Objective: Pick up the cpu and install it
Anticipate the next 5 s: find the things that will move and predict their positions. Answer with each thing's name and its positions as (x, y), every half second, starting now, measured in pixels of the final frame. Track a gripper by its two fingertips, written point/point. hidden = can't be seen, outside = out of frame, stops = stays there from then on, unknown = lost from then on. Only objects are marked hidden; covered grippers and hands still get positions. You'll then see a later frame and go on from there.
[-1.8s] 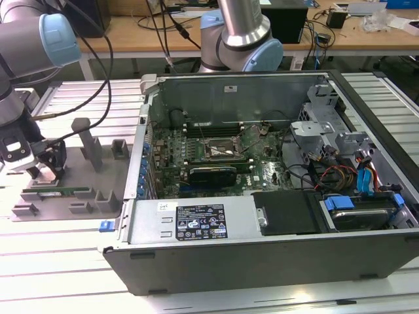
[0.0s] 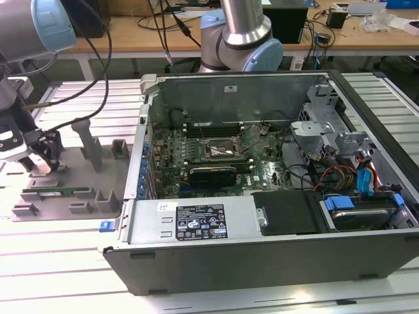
square silver CPU: (41, 169) (37, 163) (33, 157) (29, 152) (25, 147) (25, 146) (23, 143) (21, 141) (18, 138) (15, 135) (12, 131)
gripper: (54, 167)/(32, 167) (52, 165)/(31, 165) (43, 150)/(20, 150) (41, 147)/(18, 147) (40, 145)/(16, 145) (39, 144)/(16, 144) (38, 142)/(14, 142) (36, 139)/(12, 139) (34, 136)/(10, 136) (32, 133)/(8, 133) (29, 128)/(4, 128)

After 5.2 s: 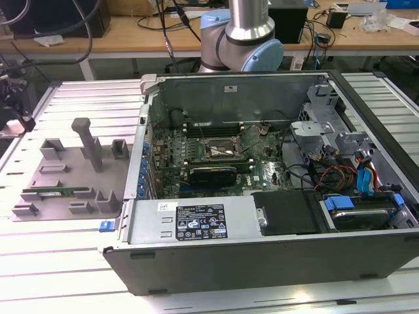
square silver CPU: (11, 130) (8, 124) (5, 118) (2, 112) (0, 107) (0, 101) hidden hidden hidden hidden hidden
gripper: (28, 126)/(3, 127) (24, 120)/outside (20, 113)/outside (17, 108)/outside (14, 104)/outside (11, 99)/outside (8, 95)/outside (6, 91)/outside (3, 87)/outside stops

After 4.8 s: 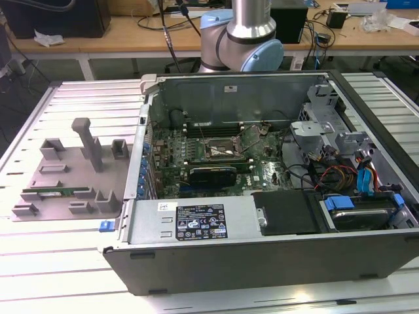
square silver CPU: hidden hidden (0, 88) (6, 88) (13, 88) (18, 88) (27, 87) (35, 87) (44, 86) (51, 86) (60, 86)
gripper: (4, 87)/outside (8, 87)/outside (15, 86)/outside (24, 86)/outside (33, 86)/(4, 86) (40, 86)/(11, 86) (46, 86)/(18, 86) (56, 86)/(28, 86) (63, 86)/(35, 86) (72, 86)/(44, 86) (80, 85)/(52, 86)

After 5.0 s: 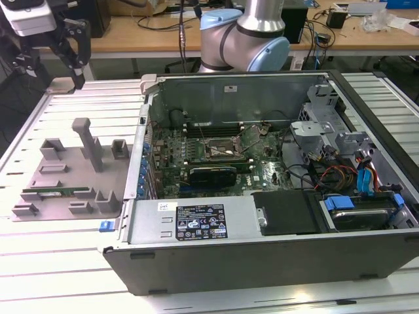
square silver CPU: (60, 86) (69, 86) (80, 85) (89, 84) (97, 84) (105, 84) (114, 84) (123, 83) (132, 83) (139, 83) (146, 82)
gripper: (80, 85)/(52, 86) (87, 85)/(59, 85) (98, 85)/(70, 85) (109, 85)/(81, 85) (116, 85)/(88, 85) (124, 85)/(96, 85) (131, 85)/(103, 85) (140, 85)/(113, 85) (149, 84)/(122, 85) (157, 84)/(130, 84) (164, 84)/(137, 84)

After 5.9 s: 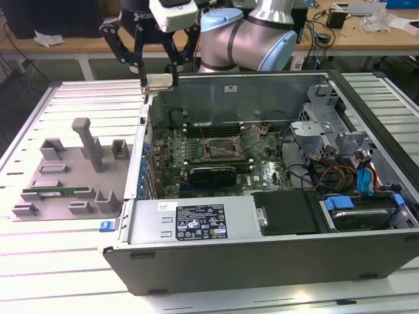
square silver CPU: (159, 82) (170, 81) (181, 81) (187, 81) (190, 81) (192, 82) (194, 85) (194, 89) (195, 93) (196, 97) (196, 102)
gripper: (177, 84)/(150, 84) (185, 84)/(158, 84) (196, 84)/(170, 84) (205, 84)/(178, 84) (206, 84)/(179, 84) (207, 85)/(181, 85) (210, 89)/(184, 89) (210, 93)/(184, 93) (210, 97)/(185, 97) (210, 101)/(185, 101) (210, 106)/(185, 106)

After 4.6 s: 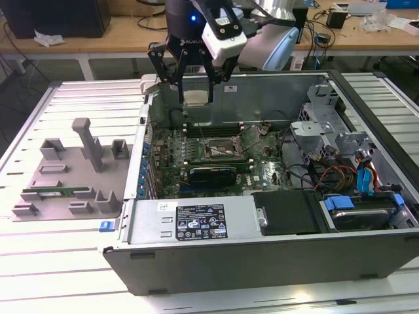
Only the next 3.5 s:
square silver CPU: (196, 98) (196, 103) (196, 106) (196, 109) (198, 112) (203, 116) (210, 119) (216, 121)
gripper: (210, 102)/(185, 102) (210, 106)/(185, 107) (210, 109)/(186, 109) (210, 112)/(186, 112) (210, 114)/(187, 115) (215, 118)/(192, 119) (223, 121)/(200, 122) (227, 123)/(206, 124)

